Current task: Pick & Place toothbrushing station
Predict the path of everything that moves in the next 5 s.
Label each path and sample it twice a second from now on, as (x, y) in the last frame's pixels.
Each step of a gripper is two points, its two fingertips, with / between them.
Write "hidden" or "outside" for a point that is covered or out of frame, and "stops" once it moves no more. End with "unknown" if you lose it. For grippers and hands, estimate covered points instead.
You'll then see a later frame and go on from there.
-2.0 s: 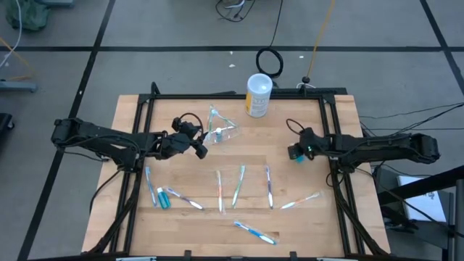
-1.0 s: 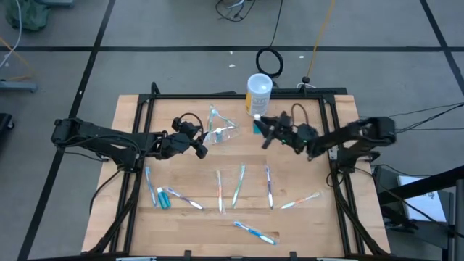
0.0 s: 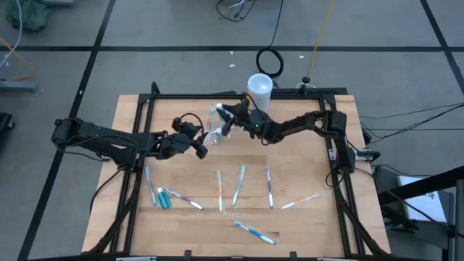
teal mouthwash bottle: (223, 112) (222, 118) (223, 120) (224, 124) (224, 129) stops
robot's right gripper: (218, 109)/(220, 105) (216, 116)/(218, 112) (217, 116)/(220, 112) (217, 119)/(221, 113) (221, 125)/(225, 118) (259, 151)/(264, 146) (263, 174)/(266, 169) (262, 170)/(263, 167) (260, 166)/(261, 165) (257, 163)/(257, 163) (262, 171)/(264, 168)

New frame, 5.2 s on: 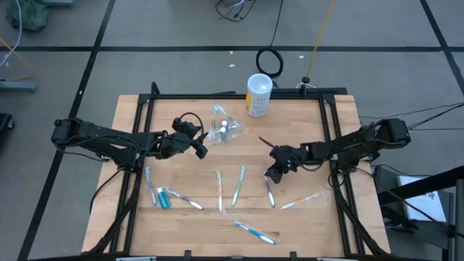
purple and white toothbrush: (268, 187) (268, 187) (268, 187) (263, 180) (240, 140) (236, 116) (237, 121) stops
robot's left gripper: (203, 127)/(208, 132) (203, 127)/(208, 132) (203, 127)/(208, 132) (203, 127)/(208, 132) (203, 126)/(208, 132) (203, 126)/(208, 131) (203, 127)/(208, 132) (200, 142)/(204, 147) (175, 168)/(180, 171) (156, 172)/(163, 173) (144, 190)/(152, 191)
robot's right gripper: (264, 175)/(267, 171) (266, 173)/(269, 169) (263, 177)/(265, 173) (259, 176)/(259, 176) (240, 128)/(240, 128) (235, 105)/(235, 105) (235, 115)/(235, 115) (234, 118)/(235, 114) (244, 115)/(246, 110) (250, 119)/(252, 115) (248, 125)/(250, 120)

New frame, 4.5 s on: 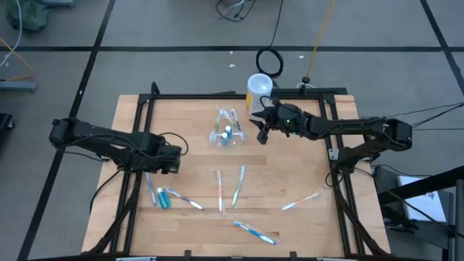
blue and white toothbrush: (151, 186) (151, 186) (151, 186) (155, 183) (163, 173) (183, 148) (203, 115) (215, 120) (218, 124) (216, 125) (214, 125)
teal mouthwash bottle: (163, 199) (163, 199) (163, 199) (163, 199) (170, 198) (179, 196) stops
robot's left gripper: (156, 172)/(163, 173) (144, 190)/(152, 191) (144, 187)/(152, 185) (149, 179)/(156, 177) (162, 174)/(163, 174) (179, 135)/(180, 135) (205, 105)/(205, 105) (214, 119)/(215, 119) (214, 122)/(218, 123) (213, 125)/(214, 125) (211, 128)/(212, 129)

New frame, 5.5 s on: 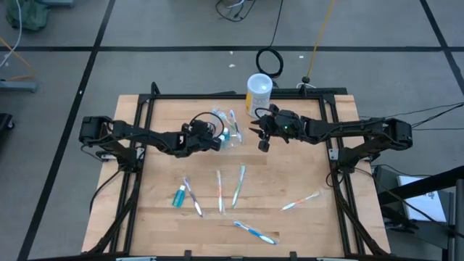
orange and white toothbrush: (301, 201) (301, 201) (301, 201) (301, 201) (300, 202) (302, 199) (301, 200) (297, 204) (293, 200) (281, 173) (269, 147)
robot's left gripper: (210, 128)/(213, 130) (202, 123)/(207, 125) (202, 123)/(207, 126) (204, 128)/(209, 131) (200, 130)/(205, 133) stops
robot's right gripper: (249, 128)/(251, 123) (251, 130)/(253, 126) (261, 173)/(263, 170) (289, 202)/(293, 201) (307, 210)/(312, 210) (306, 201)/(311, 201) (307, 195)/(311, 196) (304, 195)/(308, 196) (298, 191)/(298, 191) (283, 173)/(283, 173) (270, 139)/(270, 139)

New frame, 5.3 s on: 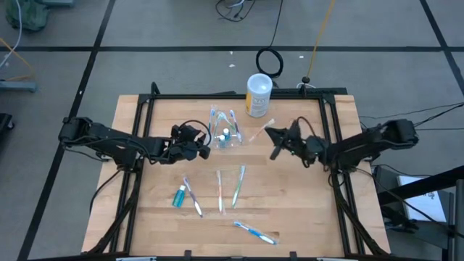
orange and white toothbrush: (262, 130) (246, 125) (242, 127) (240, 129) (236, 129) stops
robot's left gripper: (202, 131)/(206, 134) (201, 130)/(206, 133) (201, 130)/(206, 133) (201, 130)/(206, 133) (202, 130)/(207, 134) (211, 158)/(213, 162) (190, 167)/(194, 171) (178, 174)/(188, 177) (178, 176)/(189, 179) (184, 182)/(190, 184) (201, 173)/(203, 174)
robot's right gripper: (265, 128)/(265, 128) (246, 118)/(246, 118) (246, 125)/(246, 125) (241, 128)/(241, 128) (239, 128)/(241, 125) (241, 129)/(244, 123) (246, 129)/(248, 123) stops

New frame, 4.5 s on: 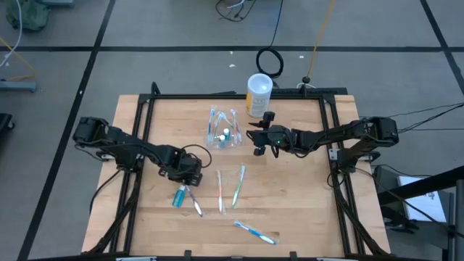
purple and white toothbrush: (193, 196) (199, 190) (203, 171) (206, 142) (209, 125) stops
robot's left gripper: (184, 182)/(190, 184) (201, 173)/(203, 174) (212, 168)/(213, 168) (212, 124)/(212, 125) (210, 113)/(211, 114) (211, 118)/(213, 120) (207, 121)/(210, 123) (207, 122)/(213, 128) (201, 116)/(208, 123) (195, 117)/(202, 125) (200, 124)/(206, 132)
robot's right gripper: (247, 130)/(249, 124) (247, 130)/(249, 124) (247, 130)/(249, 124) (247, 130)/(249, 124) (247, 130)/(249, 124) (245, 128)/(248, 122) (241, 136)/(244, 130) (239, 166)/(239, 159) (236, 199)/(236, 191) (239, 225)/(239, 218) (247, 231)/(247, 223)

